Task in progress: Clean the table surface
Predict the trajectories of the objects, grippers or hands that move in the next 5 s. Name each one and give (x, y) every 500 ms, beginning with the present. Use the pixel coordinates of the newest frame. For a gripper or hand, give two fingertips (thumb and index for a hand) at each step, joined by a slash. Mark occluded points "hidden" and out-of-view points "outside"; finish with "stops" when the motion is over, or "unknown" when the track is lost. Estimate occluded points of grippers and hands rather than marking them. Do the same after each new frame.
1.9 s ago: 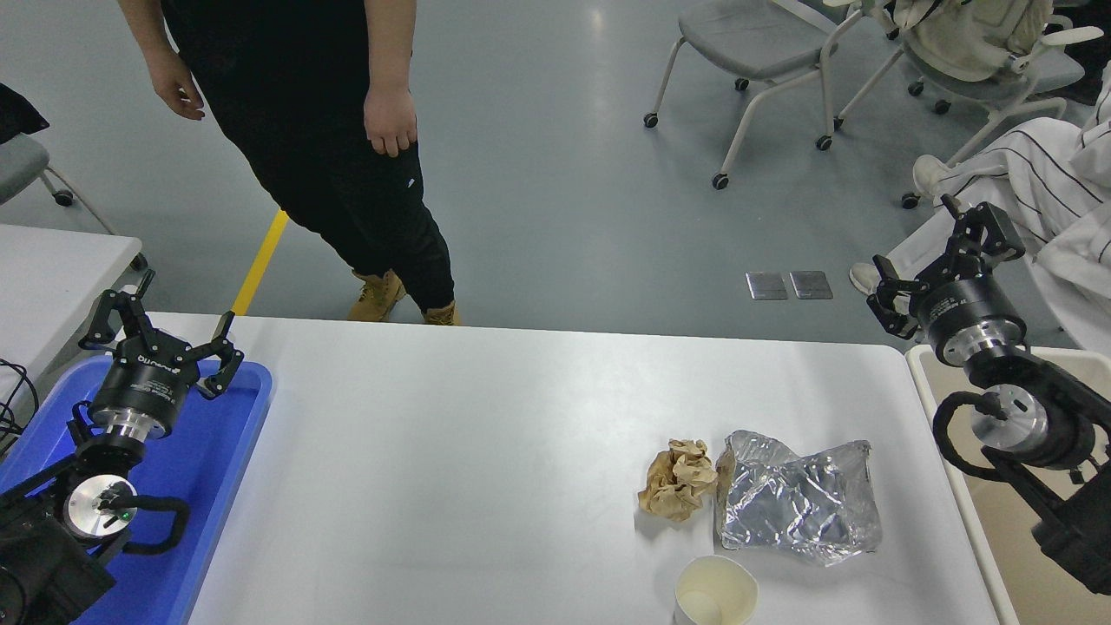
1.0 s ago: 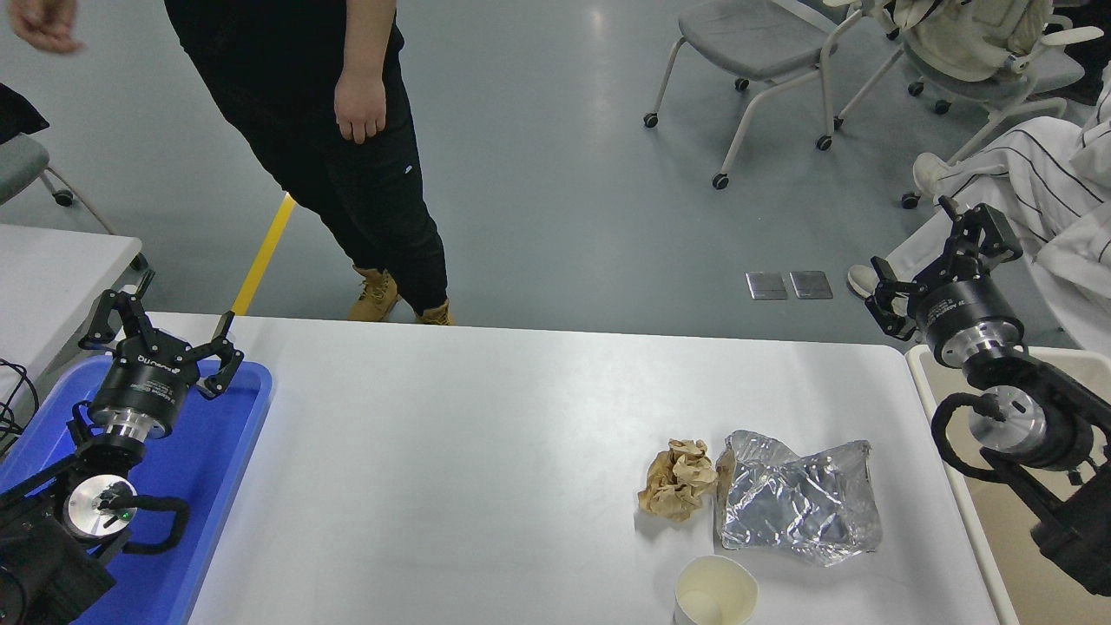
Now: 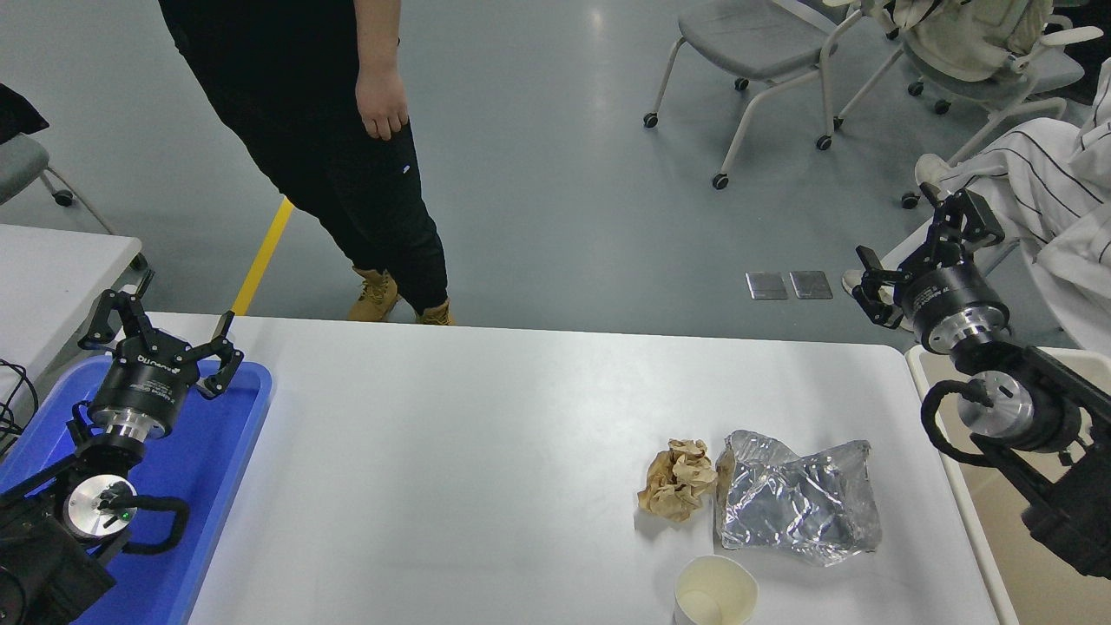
right hand: (359, 118)/(373, 137) (352, 77)/(352, 94) (357, 0)/(331, 21) stops
robot's right gripper: (931, 181)/(869, 238) (919, 205)/(870, 264) (886, 209)/(857, 273) (814, 285)/(828, 335) (782, 435)/(823, 446) (780, 548)/(825, 538) (762, 595)/(811, 584) (749, 600)/(803, 599) (762, 580)/(817, 587) (738, 567)/(790, 591) (704, 572)/(755, 599)

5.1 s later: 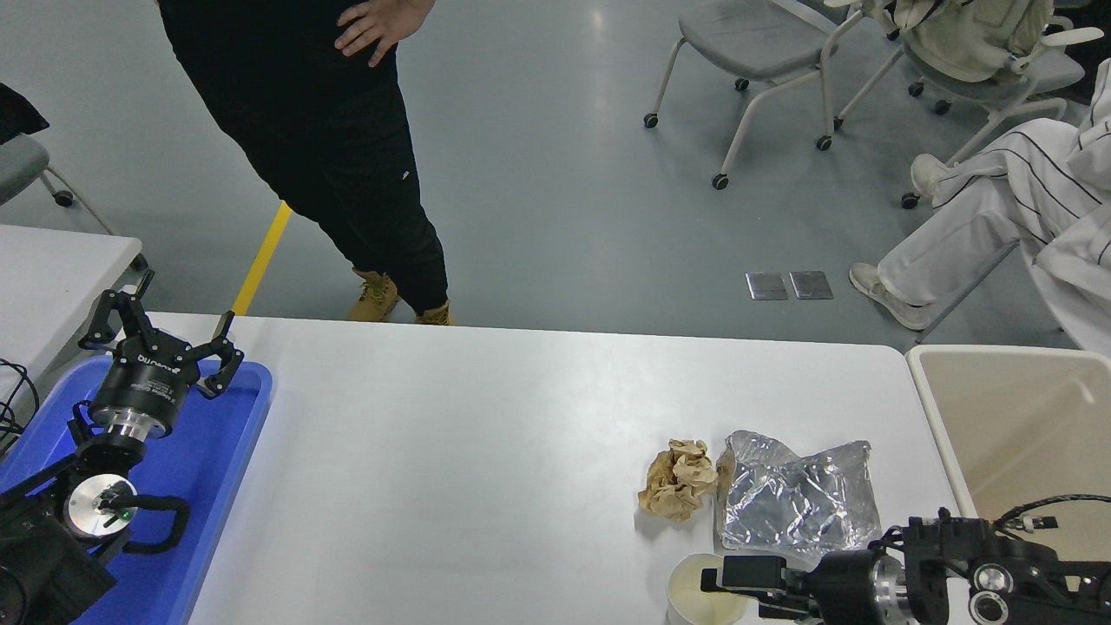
white paper cup: (708, 595) (708, 596) (709, 599) (721, 583) (757, 556) (827, 505) (924, 455) (1028, 385) (1090, 361) hidden (1109, 385)
robot's right gripper: (699, 576)/(751, 603) (692, 593)/(738, 611) (705, 597)/(705, 597) (721, 590)/(721, 590) (758, 560)/(758, 560) (814, 518)/(814, 518) (918, 463)/(918, 463) (1018, 397)/(1018, 397) (1091, 373)/(1091, 373) outside outside

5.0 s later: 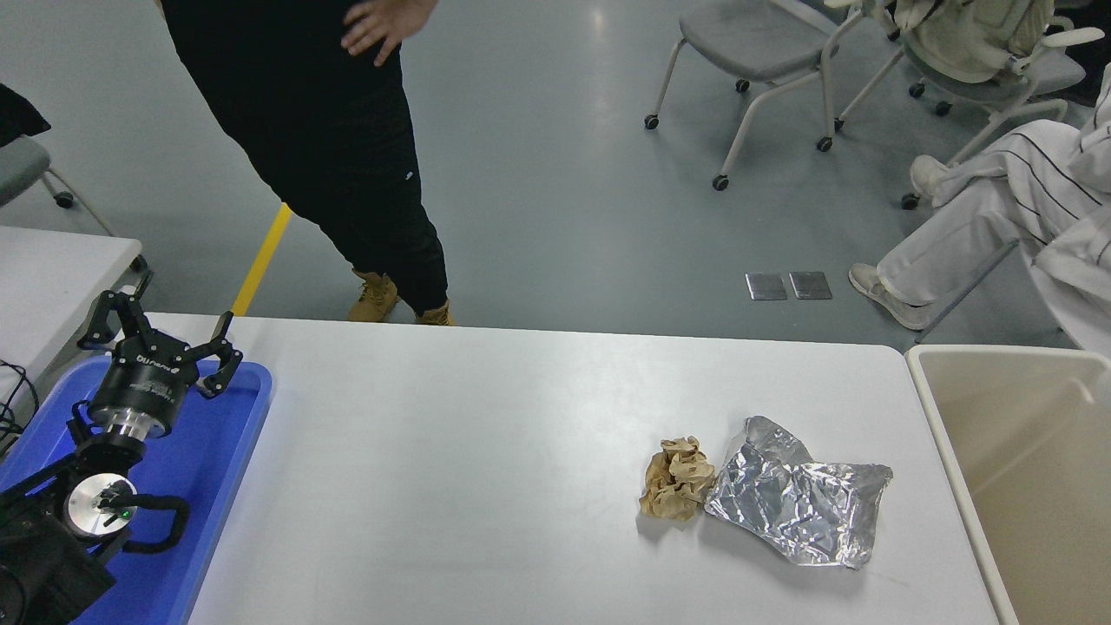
white paper cup: (1109, 385) (1097, 461) (1077, 479) (1051, 484) (1016, 484) hidden hidden hidden hidden hidden hidden
robot's right gripper: outside outside (1088, 497)/(1088, 497) (1057, 496)/(1057, 496) (1034, 467)/(1084, 529) (1085, 444)/outside outside outside (995, 283)/(965, 347) (916, 305)/(866, 360) (894, 307)/(838, 356)

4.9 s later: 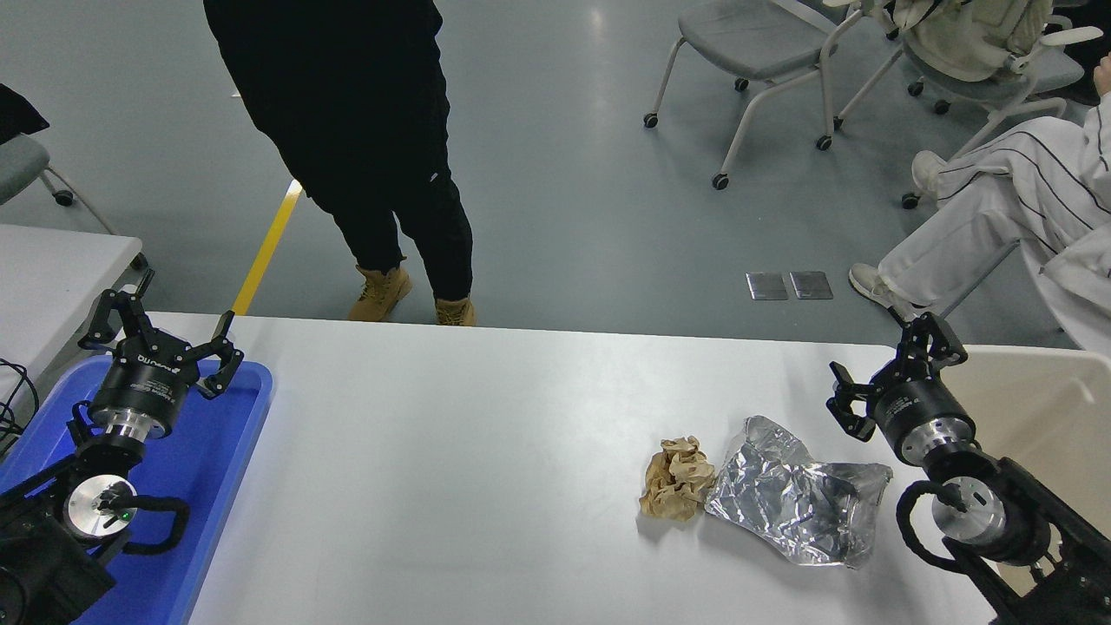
left hand: outside outside (151, 49)/(141, 85) (121, 116)/(110, 129) (196, 141)/(191, 158) outside outside outside outside outside outside
robot's right gripper: (896, 307)/(840, 356) (890, 308)/(834, 357) (886, 295)/(843, 350) (879, 309)/(875, 366) (899, 389)/(929, 433) (898, 470)/(946, 499) (871, 497)/(921, 522) (844, 506)/(896, 523) (830, 507)/(875, 517) (837, 504)/(837, 504) (852, 499)/(852, 499)

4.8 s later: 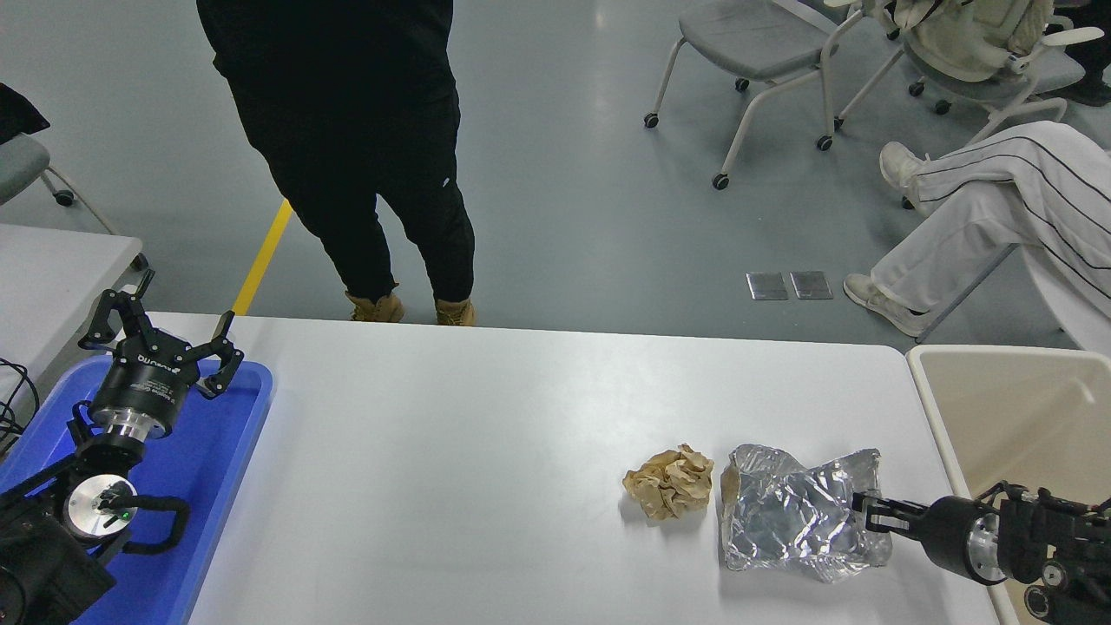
silver foil bag: (804, 512) (833, 500) (929, 435) (995, 377) (1045, 327) (1085, 311) (1086, 348) (1062, 413) hidden hidden hidden
robot's right gripper: (843, 501)/(843, 501) (879, 488)/(879, 488) (960, 441)/(960, 441) (1060, 357)/(1060, 357) outside outside outside outside (1102, 472)/outside outside (1073, 356)/(1093, 421)

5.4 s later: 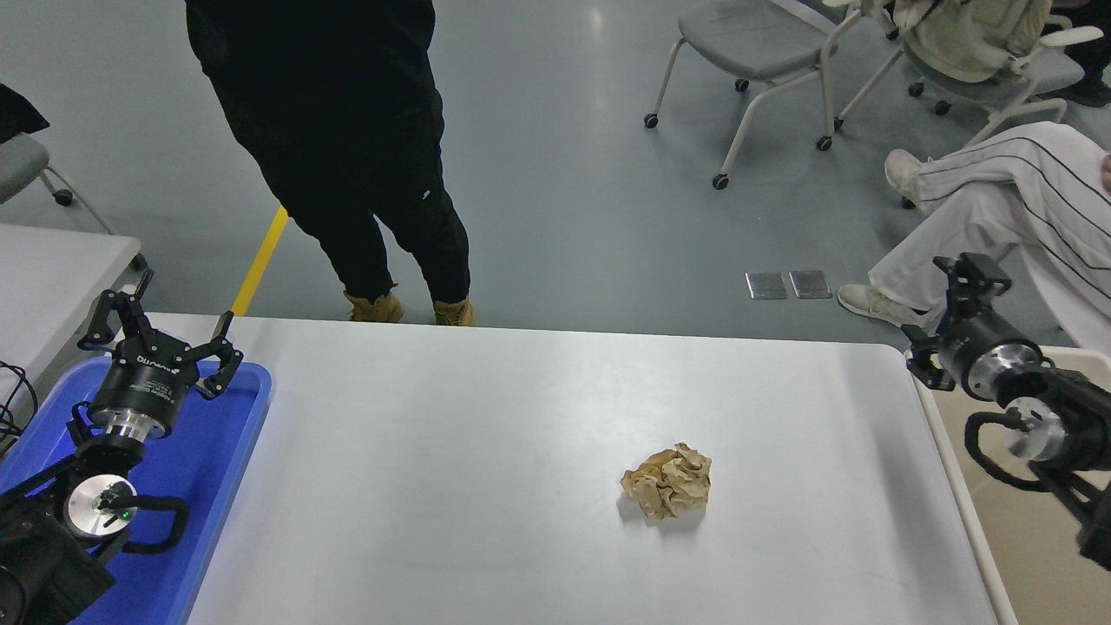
robot's right gripper: (951, 258)/(923, 321) (823, 264)/(770, 312) (804, 268)/(741, 306) (767, 267)/(722, 318) (706, 328)/(699, 382) (733, 367)/(746, 411) (720, 450)/(757, 466) (669, 476)/(714, 469) (648, 484)/(692, 457) (648, 500)/(674, 476) (654, 478)/(654, 478)

